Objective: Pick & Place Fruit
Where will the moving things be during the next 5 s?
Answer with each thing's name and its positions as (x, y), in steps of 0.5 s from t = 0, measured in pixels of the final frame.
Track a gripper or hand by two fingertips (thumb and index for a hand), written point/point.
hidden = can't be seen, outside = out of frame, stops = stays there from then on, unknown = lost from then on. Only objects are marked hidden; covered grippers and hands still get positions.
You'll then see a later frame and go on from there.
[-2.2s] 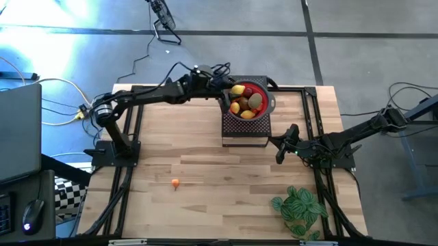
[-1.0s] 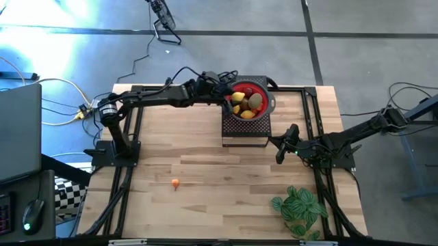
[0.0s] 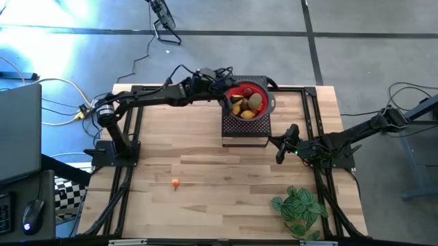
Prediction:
robot's left gripper: (240, 87)/(243, 98) (240, 90)/(241, 95) (228, 103)/(228, 104) (200, 113)/(200, 113) (183, 129)/(183, 129) (180, 146)/(181, 146) (171, 154)/(171, 154) (172, 170)/(172, 170) (174, 167)/(175, 170) (174, 164)/(177, 172) (173, 164)/(177, 176)

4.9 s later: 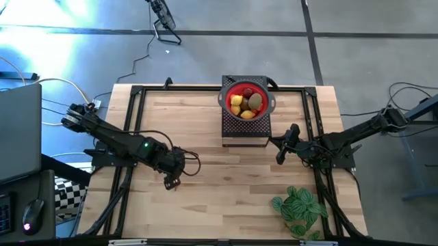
robot's left gripper: (172, 165)/(177, 176) (167, 167)/(172, 178) (167, 174)/(176, 182) (168, 175)/(177, 182) (172, 180)/(180, 187) (172, 181)/(181, 189) stops

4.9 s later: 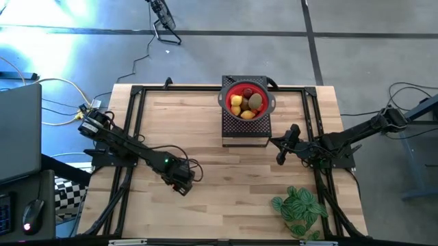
small orange cherry: hidden hidden (224, 136) (233, 113) (240, 101) (242, 104) (240, 109) (239, 114) stops
robot's left gripper: (174, 183)/(178, 187) (191, 173)/(195, 178) (224, 138)/(225, 143) (238, 104)/(239, 111) (242, 97)/(243, 102) (243, 97)/(245, 102) (243, 94)/(246, 103) (244, 96)/(245, 101) stops

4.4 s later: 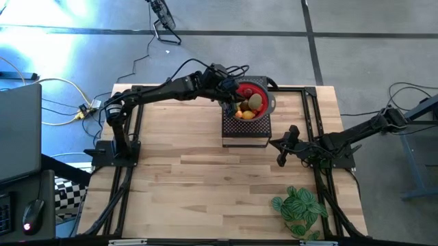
robot's left gripper: (244, 99)/(244, 99) (244, 99)/(244, 99) (240, 104)/(240, 104) (238, 106)/(238, 107) (213, 109)/(213, 109) (187, 115)/(187, 116) (174, 120)/(174, 120) stops

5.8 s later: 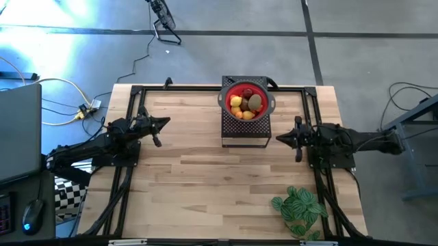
human hand: outside outside outside outside outside outside outside outside outside (1, 236)/(5, 225) (12, 225)/(22, 209)

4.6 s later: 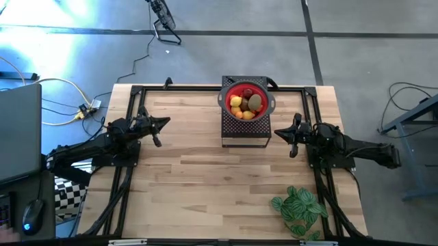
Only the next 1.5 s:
human hand: (1, 236)/(5, 225) (15, 222)/(26, 205) (18, 221)/(30, 204) (18, 221)/(30, 204)

